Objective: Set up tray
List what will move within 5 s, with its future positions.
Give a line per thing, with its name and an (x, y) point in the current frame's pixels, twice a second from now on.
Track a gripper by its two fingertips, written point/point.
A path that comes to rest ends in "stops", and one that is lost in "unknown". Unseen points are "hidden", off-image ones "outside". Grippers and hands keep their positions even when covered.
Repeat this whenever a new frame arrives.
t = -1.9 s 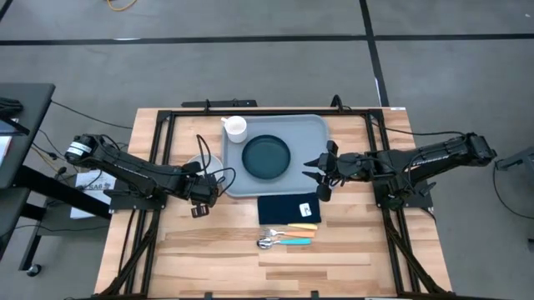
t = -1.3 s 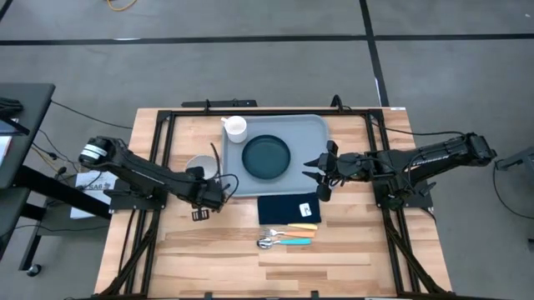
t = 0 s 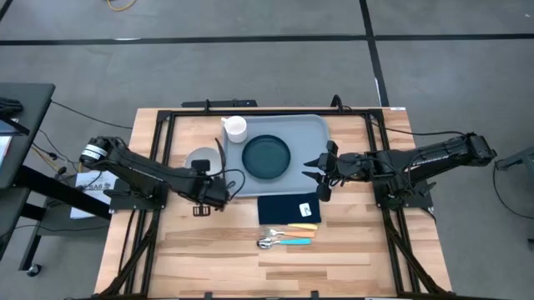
white bowl: (204, 166) (241, 162) (254, 145) (261, 150) stops
robot's left gripper: (205, 186)/(205, 186) (230, 181)/(230, 181) (245, 164)/(245, 164) (253, 168)/(253, 168) stops

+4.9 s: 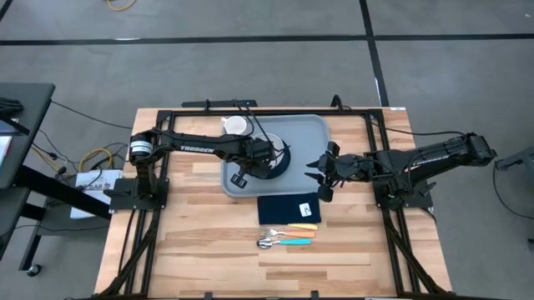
robot's left gripper: (256, 168)/(256, 168) (257, 166)/(255, 169) (256, 165)/(253, 169) (254, 167)/(252, 171) (251, 165)/(248, 169) (254, 159)/(252, 164) (238, 180)/(236, 185) (218, 217)/(215, 222) (230, 193)/(229, 200) (223, 185)/(224, 191) (223, 187)/(223, 193)
robot's right gripper: (305, 173)/(306, 167) (305, 173)/(306, 167) (305, 173)/(306, 167) (305, 173)/(306, 167) (305, 173)/(306, 167) (305, 173)/(306, 167) (305, 174)/(306, 167) (307, 191)/(307, 184) (294, 192)/(295, 185) (288, 202)/(288, 195) (315, 206)/(314, 200)

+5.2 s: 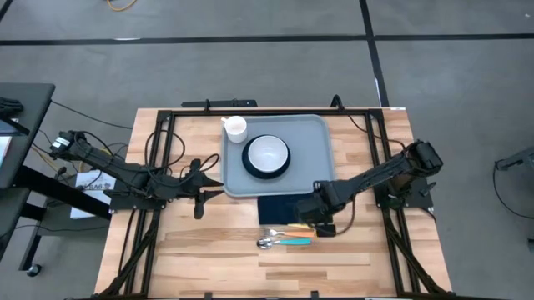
dark blue folded napkin: (289, 208) (289, 208) (289, 208) (289, 208) (289, 208) (291, 208) (299, 206) (314, 199) (325, 189) (327, 176) (320, 163)
robot's left gripper: (224, 185)/(225, 191) (226, 177)/(227, 183) (222, 172)/(223, 178) (215, 165)/(216, 172) stops
robot's right gripper: (320, 215)/(319, 209) (319, 212)/(323, 207) (312, 207)/(317, 204) (313, 204)/(319, 201) (311, 204)/(322, 199) (312, 206)/(322, 202) (321, 198)/(322, 198) (339, 182)/(339, 182) (341, 180)/(341, 180) (340, 161)/(340, 161) (322, 139)/(322, 139)

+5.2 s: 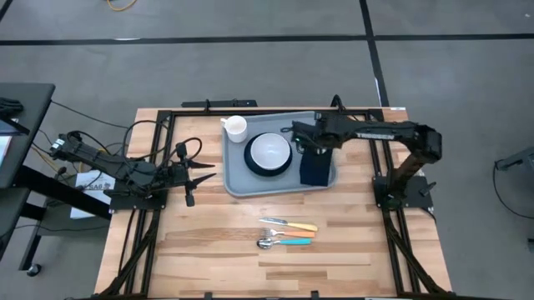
robot's left gripper: (215, 166)/(216, 172) (215, 166)/(216, 172) (215, 166)/(216, 172) (215, 166)/(216, 172) (215, 166)/(216, 172) (215, 166)/(216, 172) (215, 166)/(216, 173) (215, 167)/(216, 173) (215, 167)/(216, 173) (216, 173)/(217, 180) (209, 175)/(209, 181)
robot's right gripper: (318, 137)/(318, 137) (311, 137)/(311, 137) (307, 135)/(307, 134) (306, 137)/(306, 134) (306, 137)/(306, 134) (306, 138)/(306, 130) (312, 143)/(313, 134) (296, 171)/(300, 165) (282, 208)/(283, 200) (278, 230)/(278, 224) (280, 237)/(281, 231)

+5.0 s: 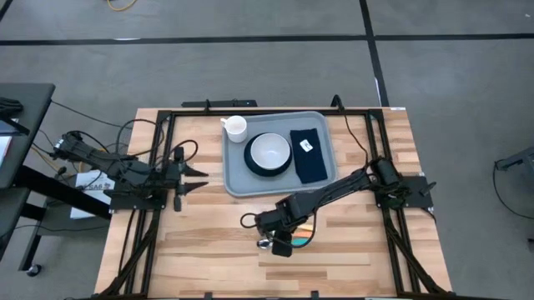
robot's left gripper: (209, 175)/(209, 181) (198, 184)/(197, 191) stops

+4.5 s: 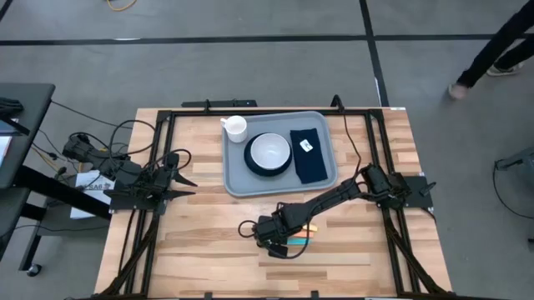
orange-handled fork: (289, 233) (290, 234) (292, 234) (294, 233) (298, 231) (302, 228) (312, 213) (319, 192) (316, 177) (313, 161) (311, 152)
robot's right gripper: (279, 237)/(280, 231) (280, 233)/(280, 233) (280, 233)/(280, 233) (287, 231)/(287, 231) (286, 230)/(286, 230) (290, 228)/(290, 227) (293, 212)/(293, 211) (304, 173)/(304, 172) (306, 132)/(307, 132) (307, 138)/(307, 138) (306, 147)/(307, 147)

